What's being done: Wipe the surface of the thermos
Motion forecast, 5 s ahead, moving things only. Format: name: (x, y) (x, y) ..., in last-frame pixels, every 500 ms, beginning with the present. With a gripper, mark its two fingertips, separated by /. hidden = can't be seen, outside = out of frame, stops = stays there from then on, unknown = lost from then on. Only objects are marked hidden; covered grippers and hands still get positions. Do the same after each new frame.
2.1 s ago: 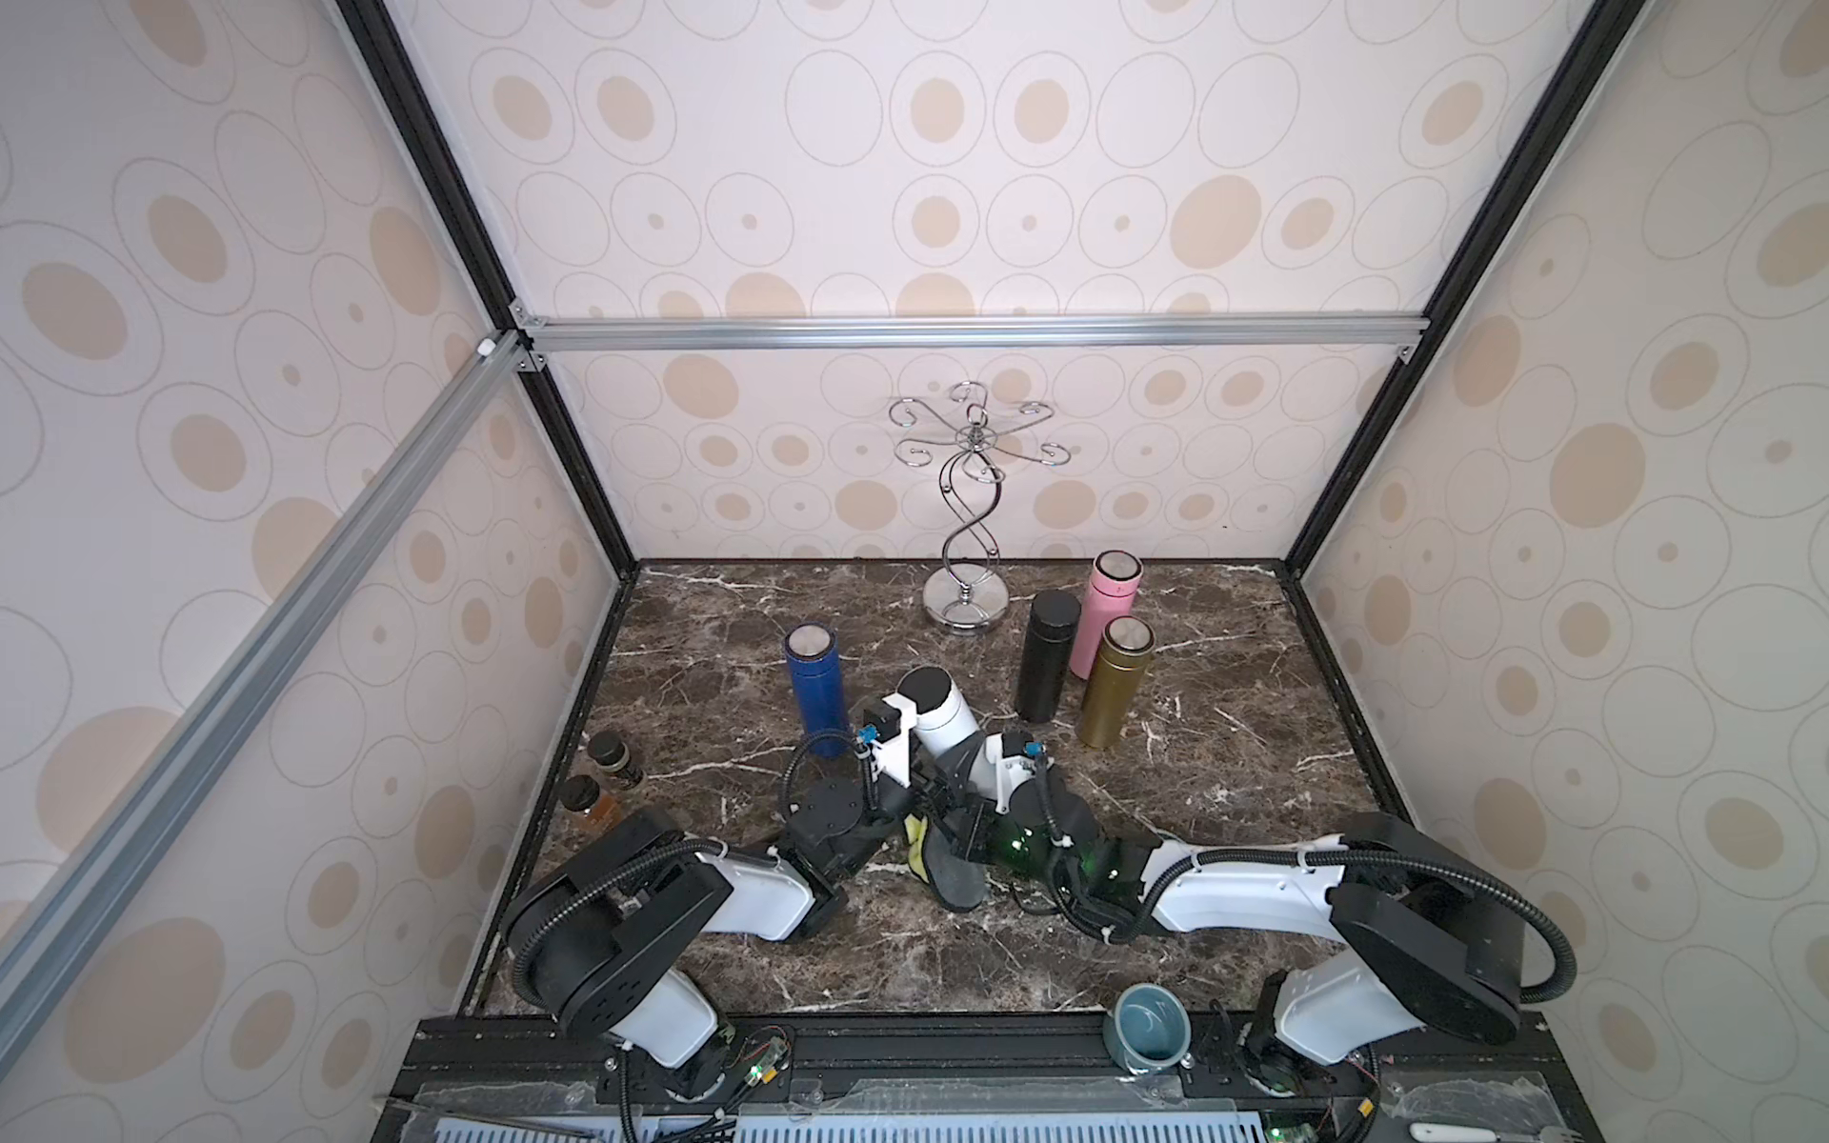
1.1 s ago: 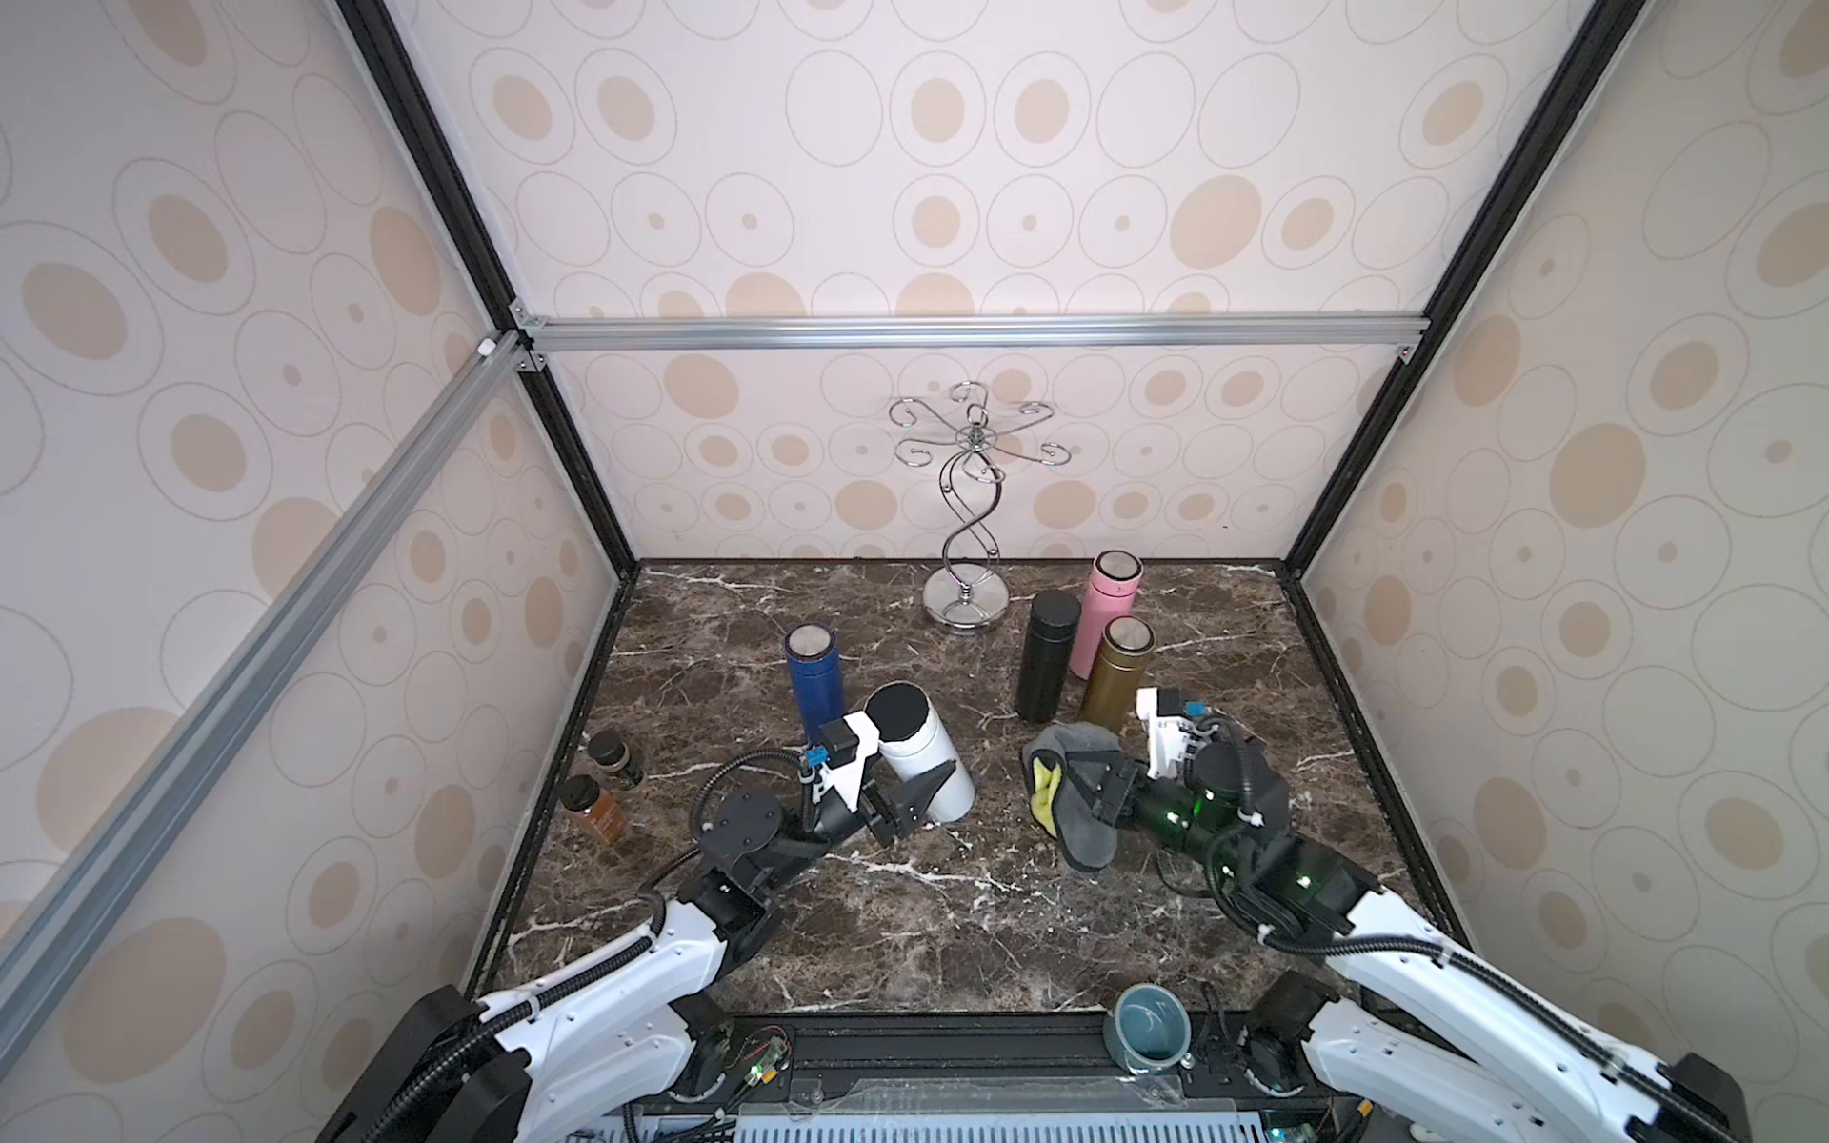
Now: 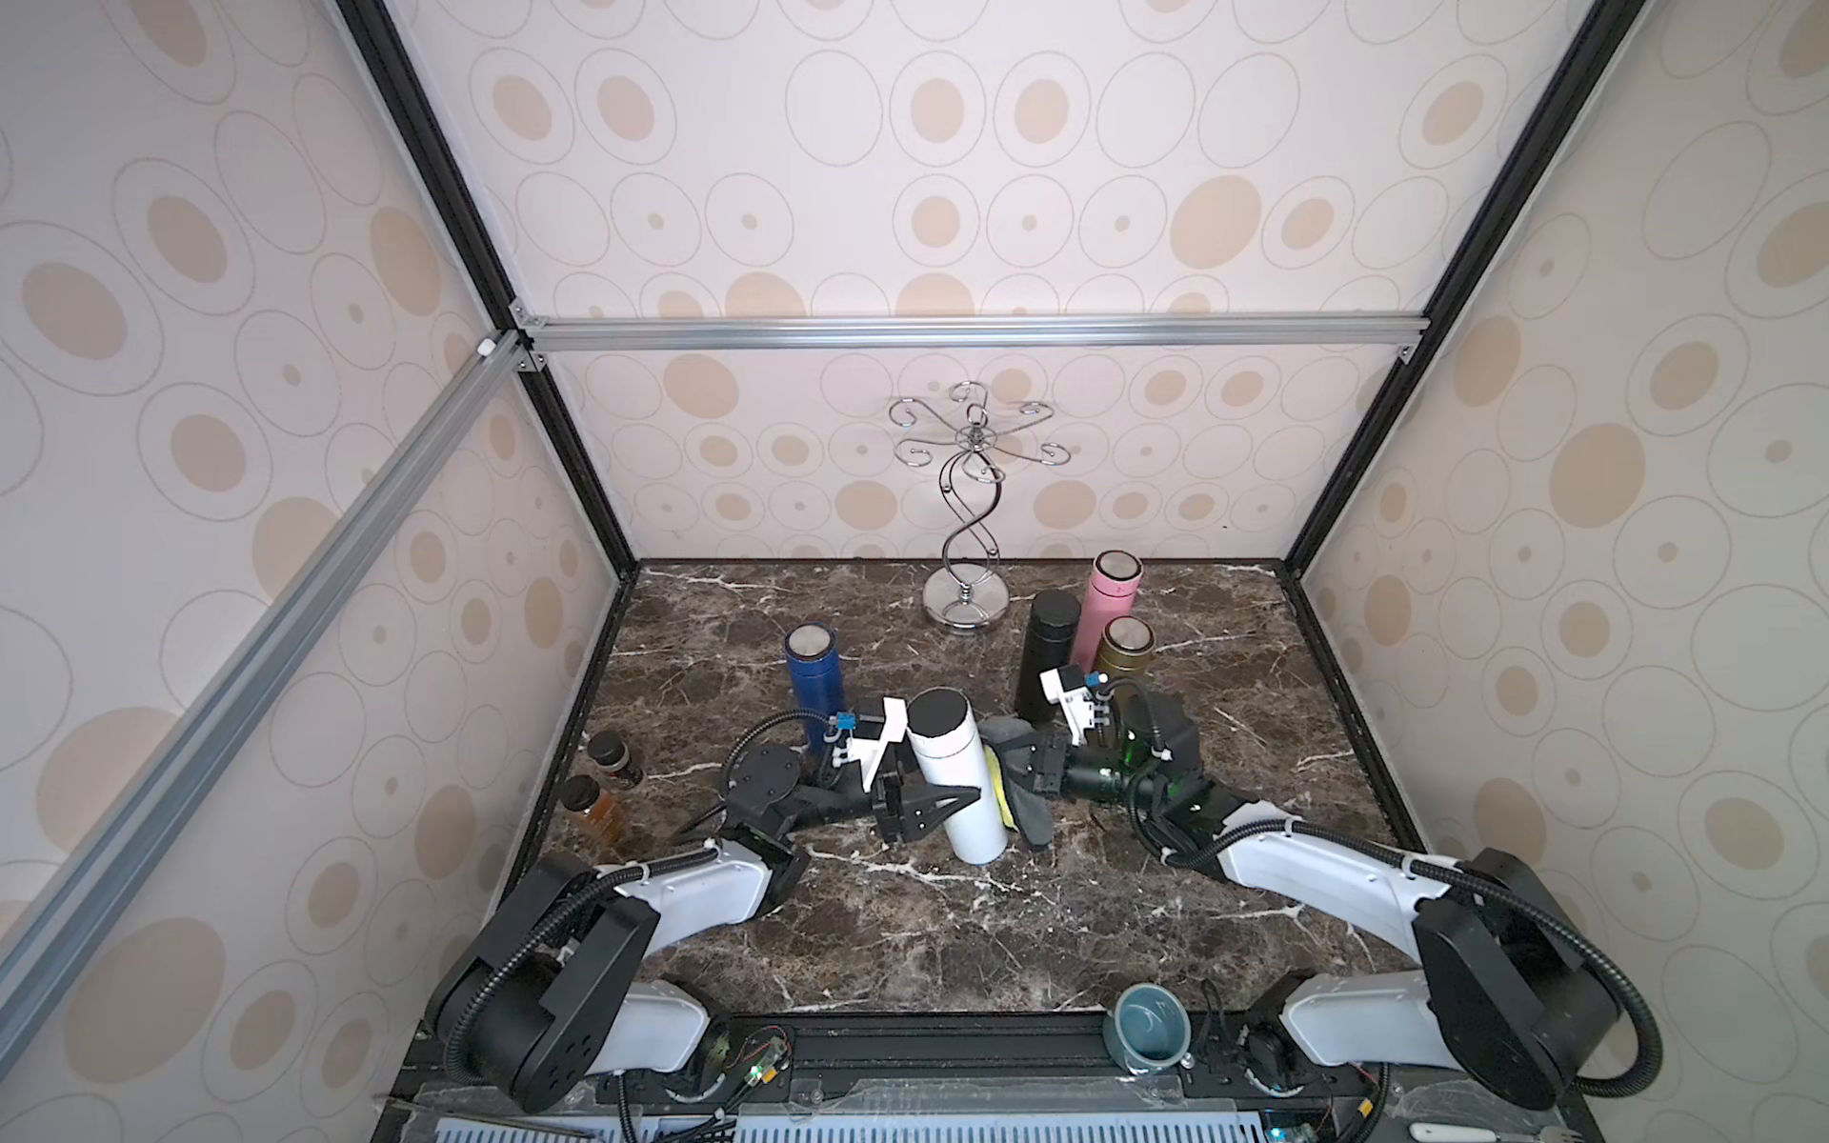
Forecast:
grey and yellow cloth: (1015, 774) (1034, 783) (1003, 757) (988, 780) (965, 773) (999, 799) (993, 726) (937, 714) (952, 709) (983, 706) (959, 702)
right gripper: (1000, 760)/(1003, 746) (1017, 769)/(1020, 754) (989, 743)/(992, 729) (972, 769)/(975, 755) (943, 764)/(946, 750) (974, 793)/(977, 778) (969, 722)/(972, 708) (917, 712)/(920, 697) (932, 706)/(934, 692) (963, 706)/(966, 692) (937, 704)/(939, 689)

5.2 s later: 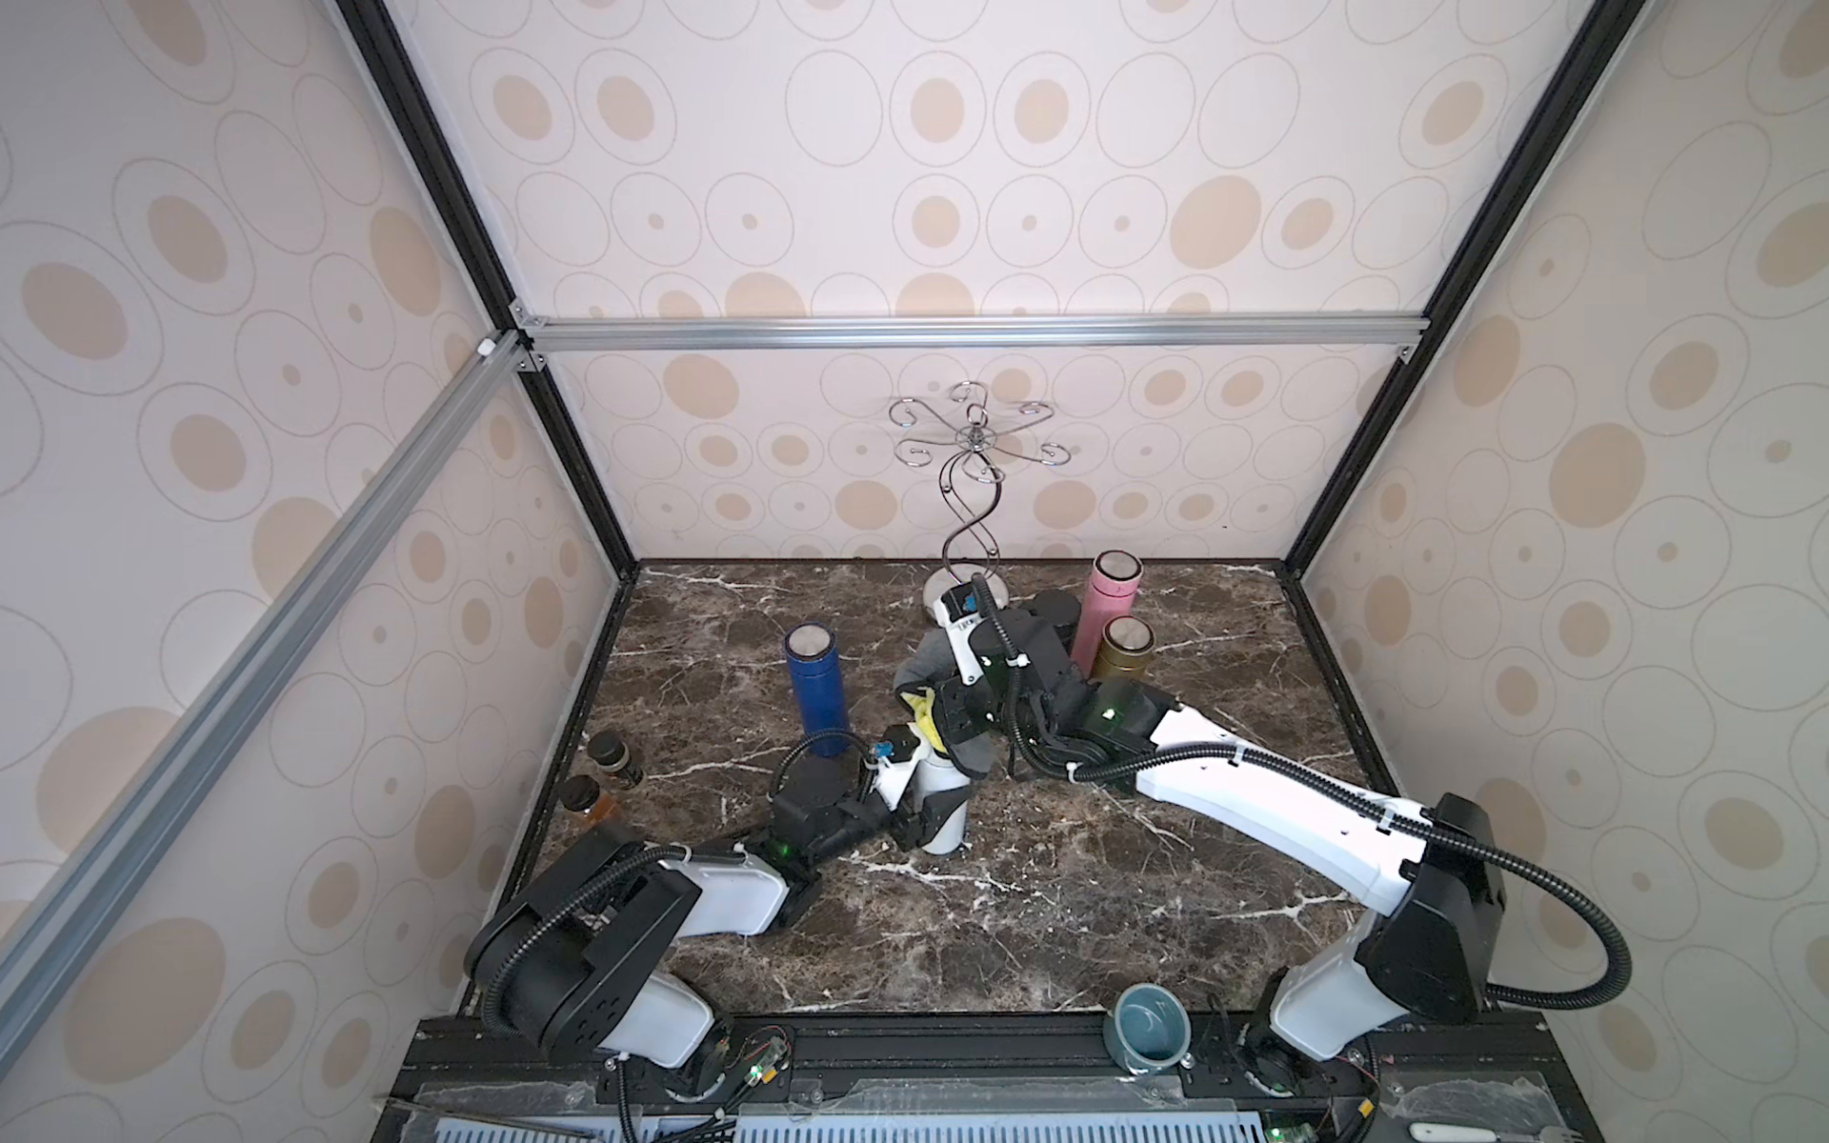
white thermos: (940, 777) (950, 785) (954, 786) (943, 766) (931, 736) (919, 706) (905, 685) (893, 685) (886, 686) (877, 675) (877, 669)
grey and yellow cloth: (949, 700) (975, 692) (999, 700) (1015, 752) (1002, 755) (990, 758) (983, 765) (991, 777) (972, 790) (919, 797) (903, 797)
left gripper: (966, 792)/(920, 772) (978, 805)/(935, 780) (983, 807)/(942, 780) (972, 780)/(926, 760) (960, 746)/(912, 730) (948, 712)/(897, 701) (936, 686)/(883, 680) (926, 682)/(873, 679) (918, 682)/(867, 682) (911, 669)/(860, 676) (909, 663)/(860, 672)
right gripper: (926, 703)/(929, 689) (957, 688)/(960, 674) (984, 690)/(987, 676) (997, 737)/(1000, 723) (991, 742)/(995, 727) (984, 746)/(989, 732) (980, 751)/(986, 737) (988, 761)/(994, 747) (971, 774)/(976, 760) (919, 777)/(925, 763) (903, 777)/(909, 763)

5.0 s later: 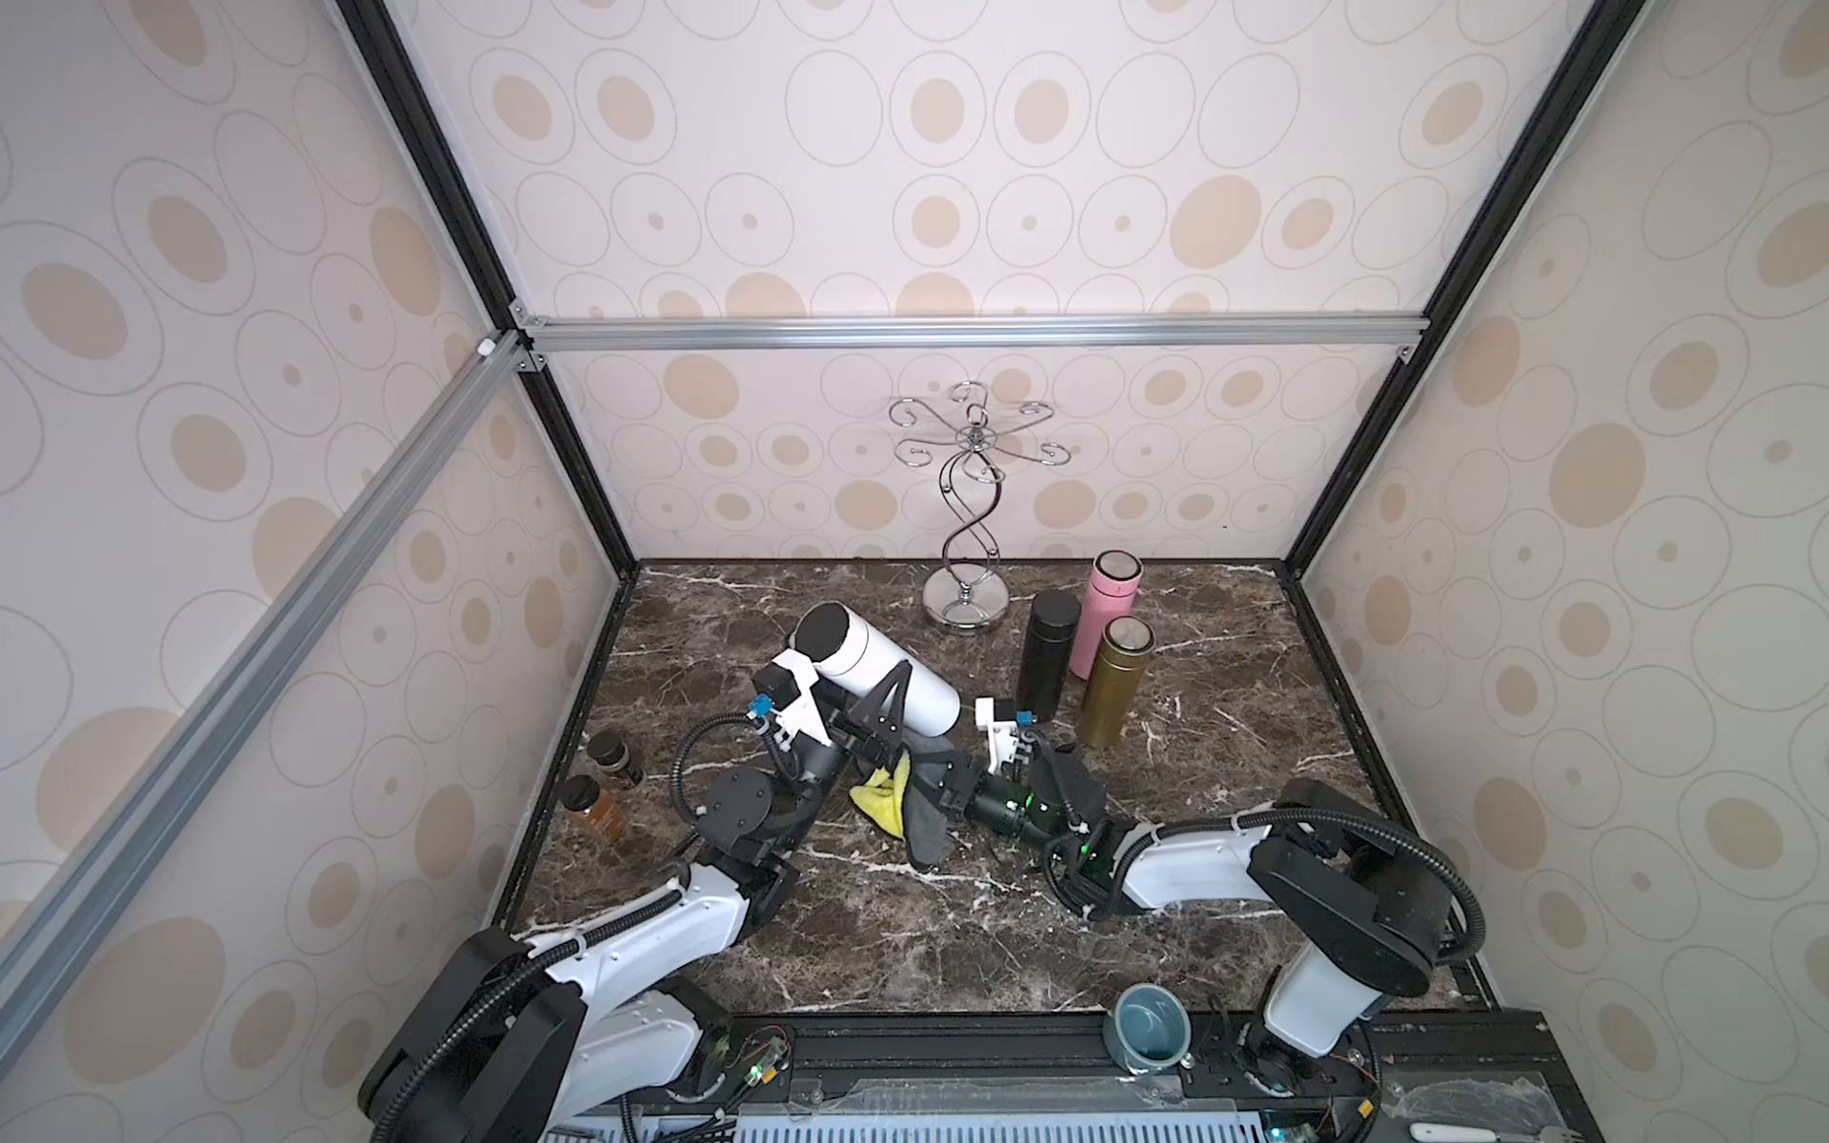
white thermos: (877, 669) (887, 674) (889, 674) (890, 684) (916, 716) (954, 750) (970, 743) (1003, 729) (1035, 714) (1056, 709) (1059, 712)
grey and yellow cloth: (903, 797) (896, 813) (904, 796) (979, 772) (1032, 737) (1029, 723) (1051, 757) (1106, 779) (1161, 801) (1195, 814) (1193, 816)
left gripper: (909, 663)/(860, 672) (918, 668)/(868, 674) (920, 666)/(869, 674) (923, 684)/(872, 683) (945, 730)/(901, 713) (976, 779)/(943, 748) (992, 769)/(958, 741) (1027, 749)/(987, 728) (1062, 729)/(1017, 716) (1082, 722)/(1034, 711) (1081, 728)/(1036, 712)
right gripper: (903, 777)/(909, 763) (896, 796)/(902, 781) (902, 779)/(908, 765) (975, 756)/(981, 742) (1025, 721)/(1031, 707) (1018, 706)/(1023, 692) (1035, 742)/(1039, 728) (1087, 768)/(1092, 753) (1138, 793)/(1146, 779) (1169, 809)/(1178, 794) (1168, 811)/(1176, 797)

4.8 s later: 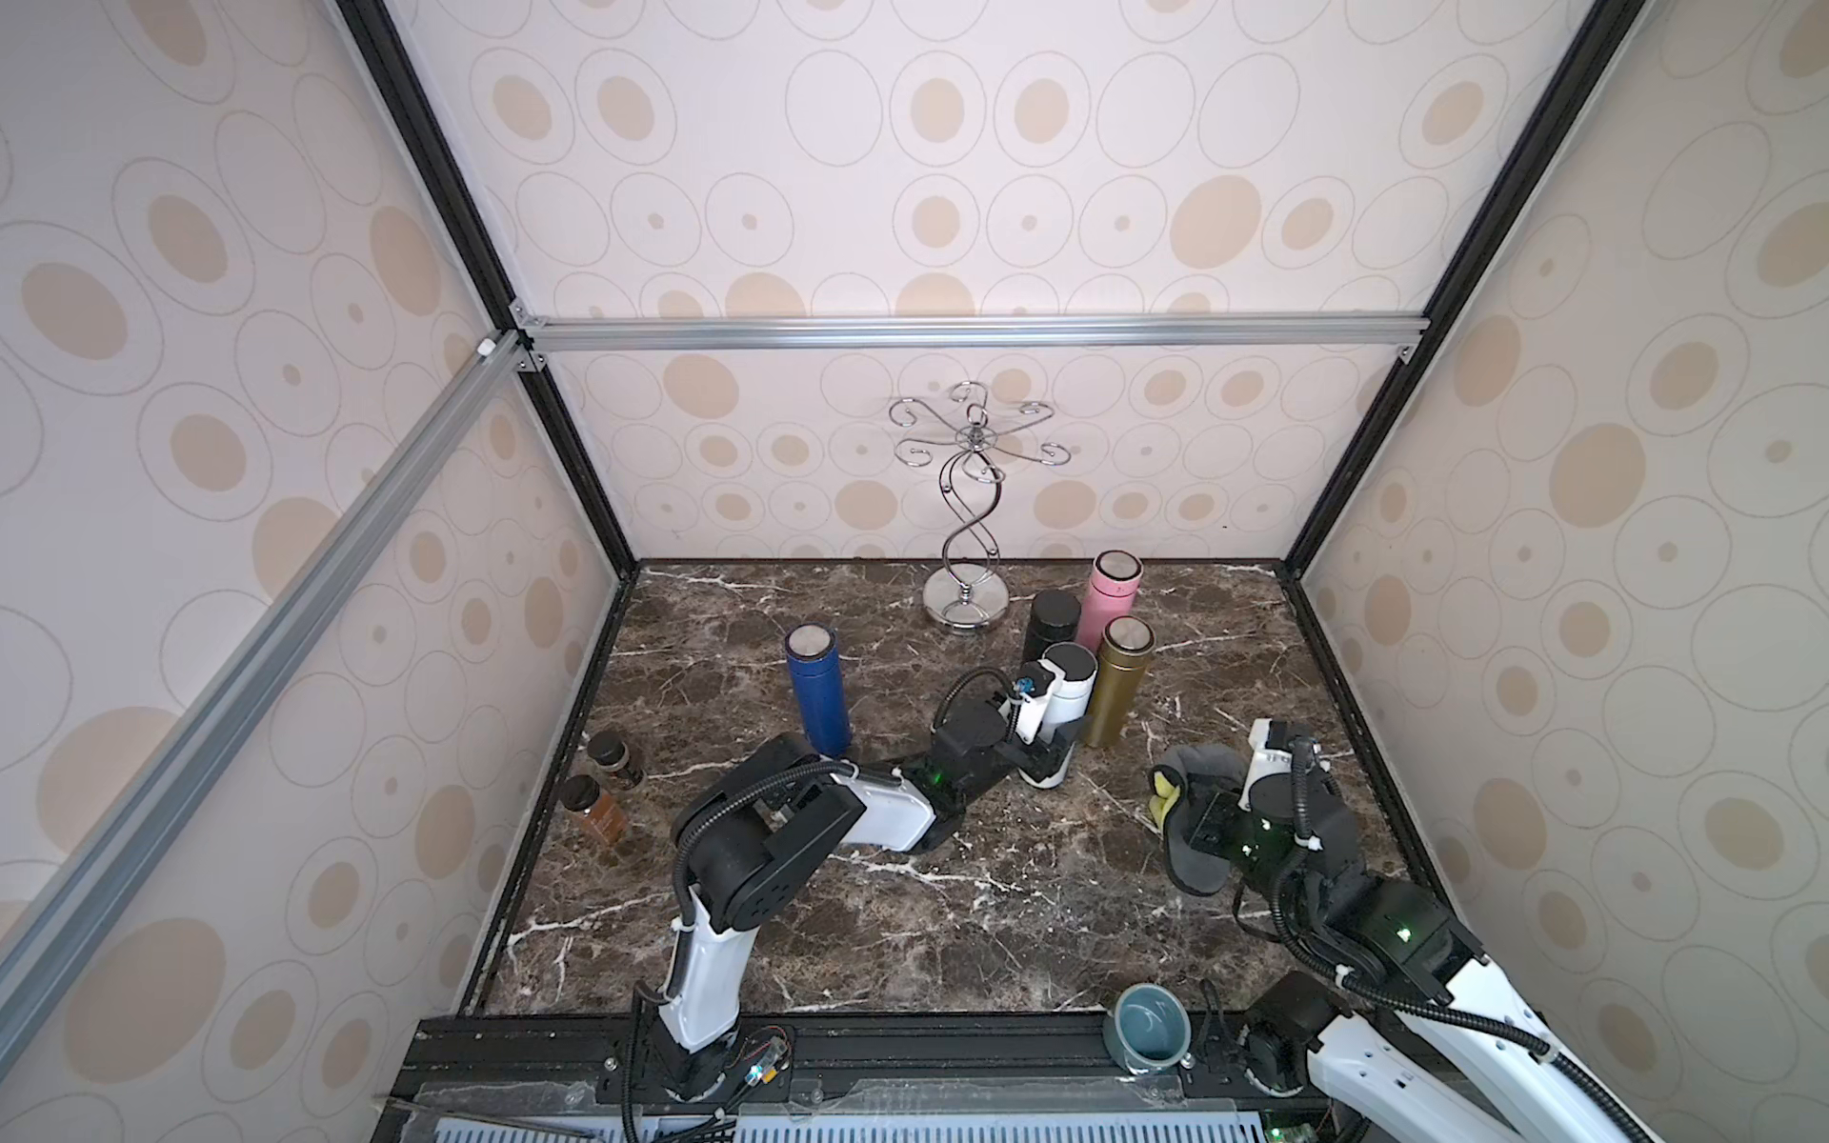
grey and yellow cloth: (1195, 814) (1192, 817) (1192, 820) (1192, 820) (1190, 820) (1186, 819) (1167, 821) (1105, 837) (1072, 835) (1040, 833) (1020, 832)
left gripper: (1080, 729)/(1034, 714) (1083, 726)/(1037, 709) (1083, 726)/(1035, 709) (1081, 737)/(1028, 709) (1075, 745)/(1021, 715) (1043, 769)/(992, 740) (970, 802)/(921, 778) (903, 773)/(842, 767) (890, 750)/(823, 743) (877, 728)/(803, 720) (868, 705)/(791, 699)
right gripper: (1169, 809)/(1178, 794) (1166, 814)/(1175, 800) (1168, 814)/(1177, 800) (1169, 814)/(1178, 800) (1167, 814)/(1176, 800) (1163, 813)/(1172, 799) (1145, 815)/(1153, 801) (1087, 828)/(1093, 814) (1052, 827)/(1057, 813) (1016, 826)/(1022, 812) (994, 826)/(1000, 812)

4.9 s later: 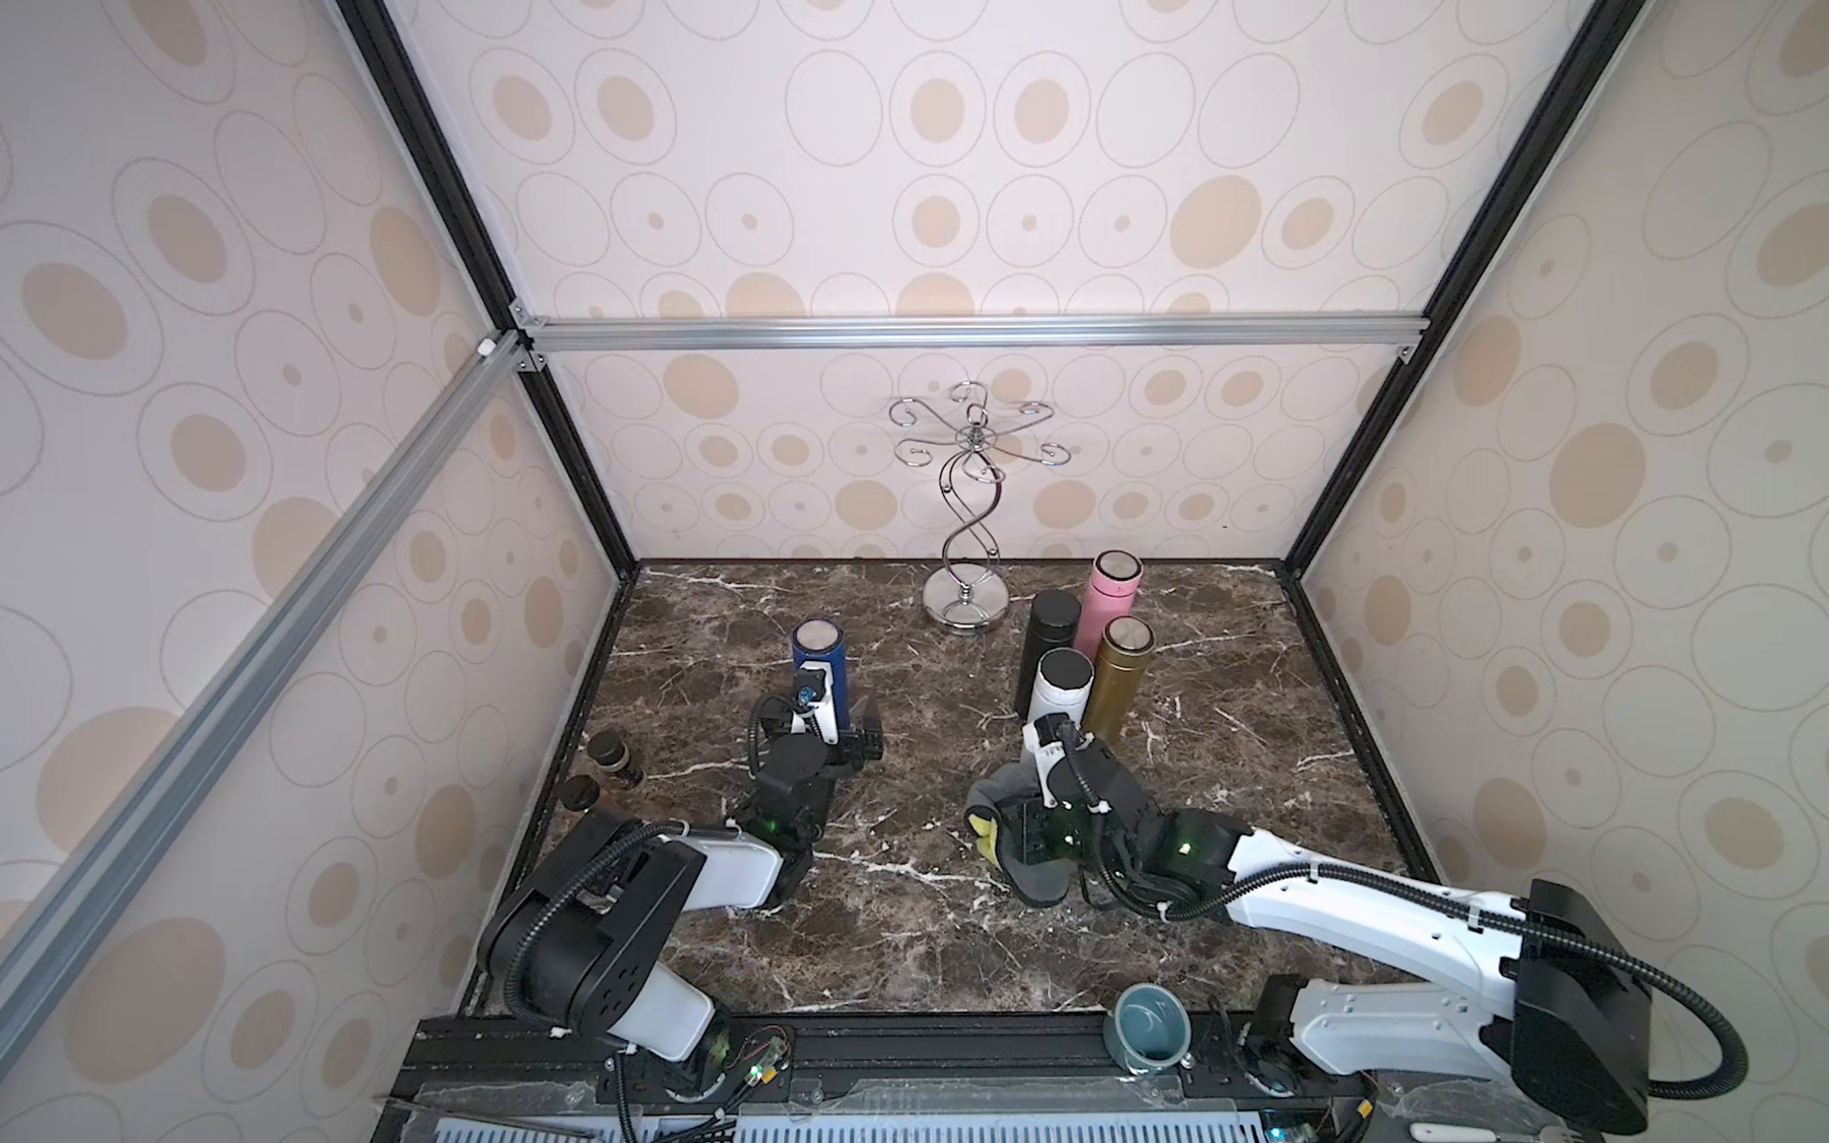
blue thermos: (823, 686) (817, 686) (817, 686) (817, 686) (817, 683) (813, 692) (823, 706) (816, 726) (822, 731) (843, 760) (846, 766)
grey and yellow cloth: (1020, 832) (1019, 831) (1015, 829) (1015, 829) (1015, 829) (994, 831) (932, 802) (886, 787) (911, 814) (907, 738) (921, 792)
left gripper: (869, 706)/(792, 700) (864, 697)/(785, 692) (857, 686)/(783, 683) (854, 680)/(783, 677) (847, 680)/(790, 680) (841, 694)/(792, 696) (852, 697)/(801, 712) (842, 717)/(793, 729) (847, 712)/(799, 731) (866, 755)/(818, 766) (869, 761)/(820, 772)
right gripper: (994, 826)/(1000, 812) (993, 825)/(999, 810) (989, 820)/(994, 806) (989, 820)/(994, 806) (989, 820)/(994, 806) (970, 820)/(976, 806) (913, 790)/(919, 776) (871, 778)/(877, 764) (897, 803)/(903, 789) (895, 735)/(901, 721) (901, 783)/(907, 769)

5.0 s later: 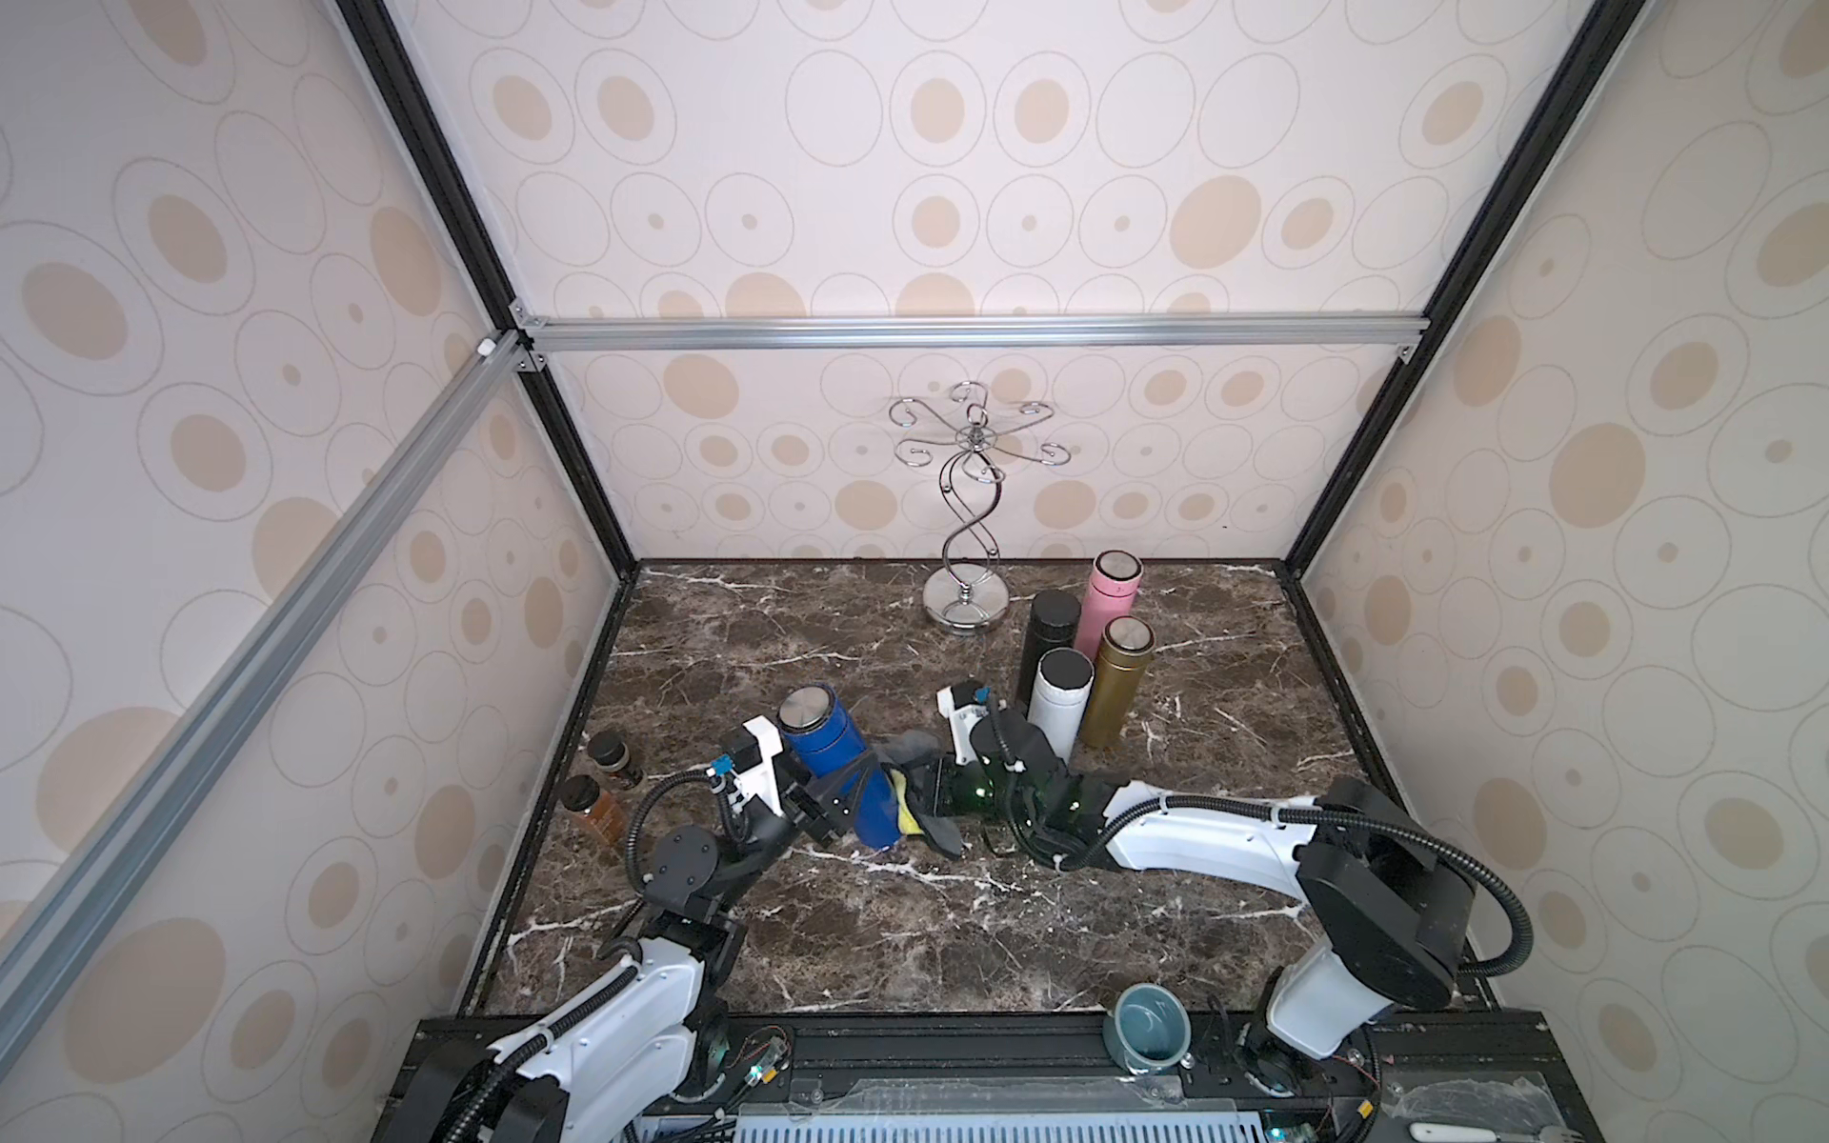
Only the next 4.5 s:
blue thermos: (846, 766) (846, 774) (848, 777) (851, 780) (852, 778) (852, 776) (852, 763) (826, 723) stops
grey and yellow cloth: (920, 792) (934, 794) (919, 779) (903, 763) (903, 757) (906, 754) (923, 772) (903, 863) (852, 829) (855, 832)
left gripper: (869, 760)/(820, 772) (872, 769)/(823, 777) (872, 776)/(824, 781) (872, 784)/(826, 785) (872, 783)/(826, 785) (872, 780)/(826, 784) (869, 760)/(826, 772) (855, 706)/(806, 726) stops
right gripper: (900, 783)/(906, 769) (914, 783)/(920, 769) (903, 769)/(909, 754) (891, 754)/(897, 740) (889, 752)/(895, 738) (889, 753)/(895, 739) (906, 772)/(912, 757) (880, 854)/(889, 840) (820, 817)/(829, 803) (829, 820)/(837, 806)

